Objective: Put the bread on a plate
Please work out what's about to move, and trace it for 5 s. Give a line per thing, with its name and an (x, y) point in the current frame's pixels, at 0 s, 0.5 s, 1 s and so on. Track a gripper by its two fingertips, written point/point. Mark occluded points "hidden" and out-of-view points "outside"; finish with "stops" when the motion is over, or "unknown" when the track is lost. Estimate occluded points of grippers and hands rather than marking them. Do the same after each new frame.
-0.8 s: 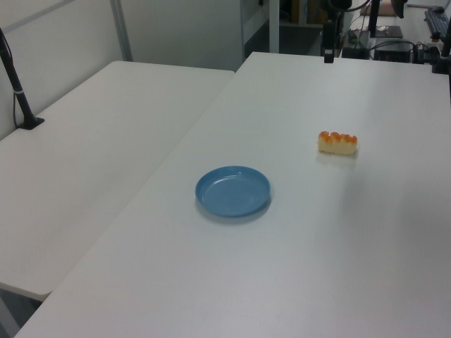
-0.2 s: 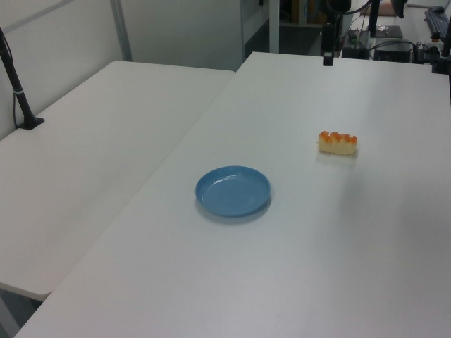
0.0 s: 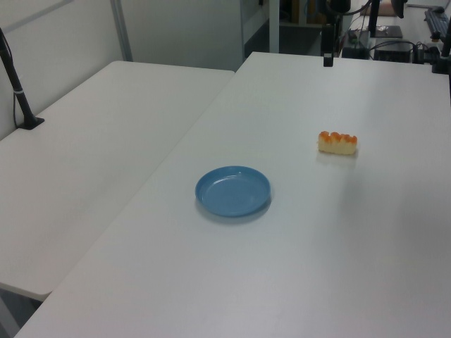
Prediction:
golden bread roll: (338, 143) (338, 143) (338, 143) (338, 143) (338, 143) (338, 143) (338, 143) (338, 143) (337, 143) (334, 137) (316, 118)
gripper: (334, 53)/(328, 67) (334, 56)/(328, 70) (336, 67)/(330, 81) (335, 86)/(330, 101) (336, 106)/(332, 123) (342, 122)/(340, 139) (343, 131)/(341, 148) (340, 135)/(339, 152) (339, 142)/(338, 152) (337, 141)/(336, 148) (319, 115)/(318, 122)

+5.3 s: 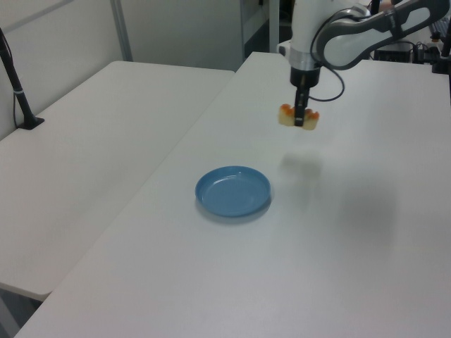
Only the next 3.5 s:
golden bread roll: (299, 117) (268, 139) (253, 157) (243, 170) (238, 181) (234, 186) stops
gripper: (300, 118)/(299, 125) (269, 139)/(267, 147) (252, 159)/(250, 168) (245, 171)/(242, 181) (241, 173)/(235, 191) (240, 158)/(231, 180) (271, 106)/(260, 125) (315, 59)/(304, 73)

